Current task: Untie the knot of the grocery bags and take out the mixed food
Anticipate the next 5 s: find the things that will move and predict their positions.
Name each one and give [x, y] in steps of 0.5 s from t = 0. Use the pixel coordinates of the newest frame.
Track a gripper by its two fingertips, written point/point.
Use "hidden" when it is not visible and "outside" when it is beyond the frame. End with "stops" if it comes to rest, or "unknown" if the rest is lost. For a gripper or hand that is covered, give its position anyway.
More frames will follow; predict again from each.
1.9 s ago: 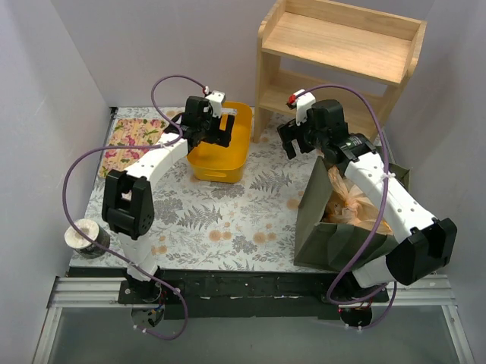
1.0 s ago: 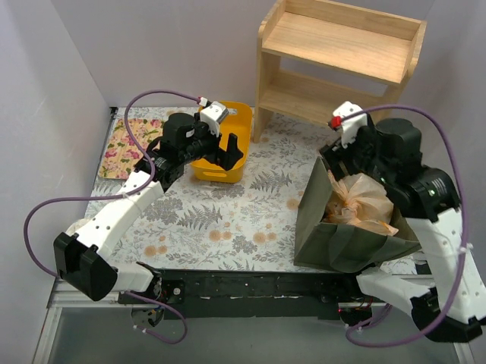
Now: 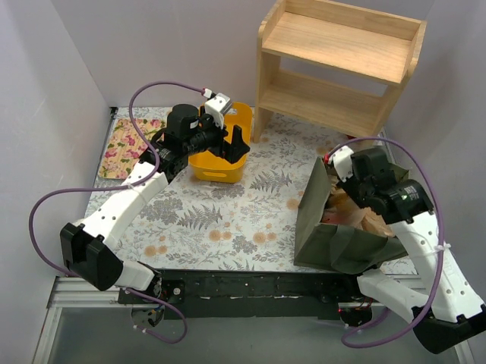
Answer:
orange plastic grocery bag: [357, 209] [370, 169] [337, 98] [275, 106] [234, 197] [221, 234] [210, 248] [204, 257] stops
green fabric tote bag: [355, 217] [355, 217] [355, 216] [353, 215] [352, 215] [354, 215] [358, 216] [362, 215] stops
robot's left gripper: [228, 133]/[250, 148] [234, 127]/[256, 140] [211, 120]/[236, 134] [151, 122]/[181, 126] [146, 136]/[176, 138] [145, 141]/[175, 144] [170, 154]/[195, 164] [175, 182]/[195, 197] [171, 175]/[195, 188] [153, 172]/[181, 179] [173, 176]/[196, 187]
robot's right gripper: [360, 191]/[361, 190] [390, 119]/[390, 119] [369, 42]/[369, 42] [280, 48]/[280, 48] [225, 165]/[225, 165] [215, 217]/[211, 190] [274, 250]/[269, 225] [315, 257]/[310, 236] [250, 231]/[246, 209] [228, 241]/[226, 231] [248, 204]/[248, 204]

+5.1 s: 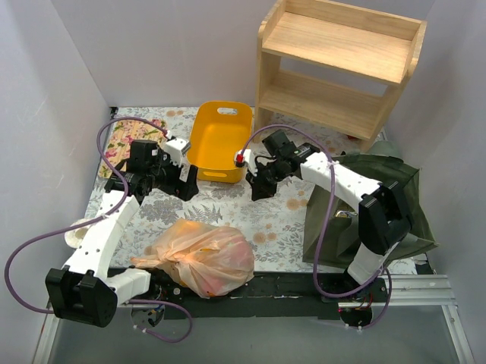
orange plastic grocery bag: [204, 257] [204, 257] [207, 253] [217, 242] [226, 232] [226, 231] [227, 233] [237, 229] [246, 226] stops
robot's left gripper: [175, 179]/[198, 190] [174, 195]/[198, 198] [172, 193]/[197, 195] [177, 186]/[200, 191] [188, 192]/[206, 200] [196, 200]/[210, 207] [204, 208]/[205, 208] [197, 199]/[198, 200] [210, 180]/[224, 187] [229, 209]/[231, 209] [212, 208]/[212, 208]
robot's right gripper: [251, 200]/[251, 199] [237, 243]/[233, 223] [222, 238]/[222, 238] [245, 208]/[245, 208] [245, 190]/[247, 173] [236, 229]/[237, 215] [225, 227]/[225, 226] [257, 211]/[257, 211] [261, 211]/[261, 211] [258, 206]/[258, 206] [264, 202]/[264, 202]

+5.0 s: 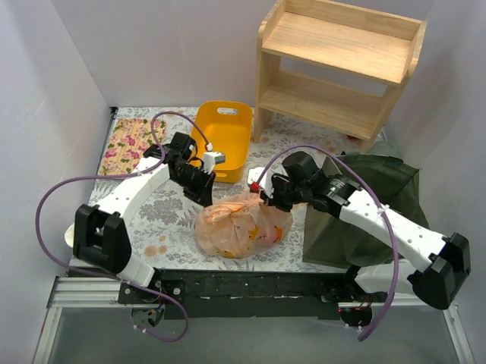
orange plastic grocery bag: [243, 225] [242, 225] [242, 225] [242, 225] [244, 207] [242, 217] [242, 218] [244, 205] [262, 211] [264, 205] [267, 198]
robot's left gripper: [212, 208]/[212, 208] [200, 192]/[212, 202] [214, 196]/[223, 209] [221, 212]/[221, 213] [212, 182]/[213, 183] [214, 154]/[225, 168] [216, 175]/[226, 187] [227, 171]/[228, 172] [214, 183]/[215, 186] [220, 129]/[236, 146] [249, 158]/[261, 171]
robot's right gripper: [264, 202]/[264, 202] [270, 205]/[274, 190] [244, 210]/[248, 197] [252, 196]/[252, 196] [283, 171]/[283, 171] [269, 167]/[278, 155] [251, 209]/[251, 186] [260, 167]/[260, 167] [299, 165]/[299, 165] [287, 149]/[287, 149] [279, 137]/[279, 137]

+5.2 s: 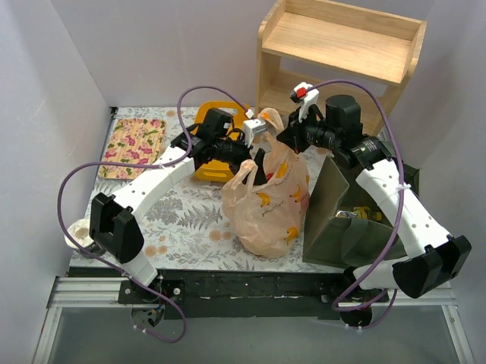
orange plastic grocery bag: [268, 196] [275, 203] [276, 209] [275, 209] [275, 209] [272, 218] stops
brown bread slice: hidden [295, 184] [295, 184] hidden hidden hidden hidden hidden [288, 199] hidden hidden
robot's left gripper: [255, 169]/[267, 183] [258, 175]/[259, 176] [259, 174]/[259, 174] [257, 146]/[268, 163] [261, 201]/[262, 203] [242, 252]/[240, 258] [222, 187]/[229, 221] [208, 156]/[231, 184] [206, 160]/[229, 185] [209, 159]/[231, 185] [219, 157]/[240, 183]
robot's right gripper: [277, 136]/[277, 136] [277, 128]/[288, 116] [272, 172]/[273, 171] [284, 169]/[284, 169] [283, 184]/[283, 184] [282, 226]/[282, 226] [277, 210]/[277, 210] [277, 239]/[277, 239] [278, 209]/[278, 208] [281, 203]/[281, 203] [280, 189]/[280, 189]

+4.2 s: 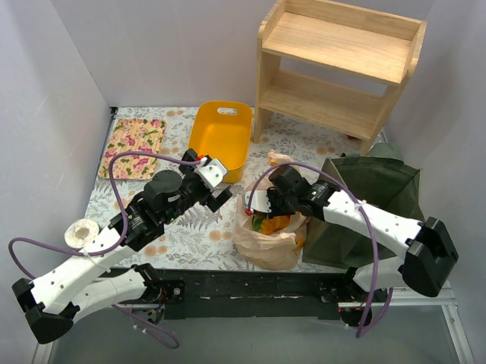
brown bread slice: hidden hidden hidden [261, 168] [248, 147] [245, 138] [180, 102] [153, 103] [151, 119] [152, 130] [146, 129]
robot's left gripper: [207, 159]/[230, 184] [212, 159]/[234, 185] [222, 155]/[244, 181] [241, 138]/[262, 167] [233, 135]/[256, 160] [237, 143]/[239, 145] [174, 113]/[175, 114] [139, 109]/[141, 109] [144, 121]/[145, 120] [149, 128]/[150, 127] [135, 135]/[142, 129]
robot's right gripper: [276, 208]/[275, 201] [282, 201]/[282, 201] [282, 194]/[282, 194] [261, 146]/[261, 146] [250, 134]/[250, 134] [250, 139]/[251, 136] [275, 121]/[295, 96] [295, 142]/[311, 116] [314, 146]/[329, 123] [313, 144]/[329, 122] [311, 146]/[325, 124]

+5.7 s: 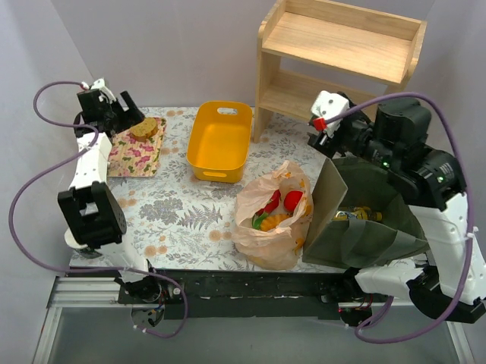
robot's left gripper: [125, 125]/[144, 116] [173, 123]/[192, 125] [194, 129]/[212, 134] [196, 134]/[214, 141] [196, 134]/[214, 142] [196, 138]/[214, 145] [195, 141]/[213, 148] [196, 142]/[214, 149] [197, 143]/[215, 149] [197, 146]/[214, 153] [196, 148]/[214, 155]
robot's right gripper: [307, 133]/[320, 109] [282, 207]/[282, 197] [284, 252]/[282, 248] [286, 240]/[285, 238] [286, 215]/[286, 211] [273, 227]/[271, 218] [275, 231]/[273, 222] [270, 209]/[270, 209] [274, 204]/[274, 204] [272, 222]/[273, 202] [277, 225]/[276, 218]

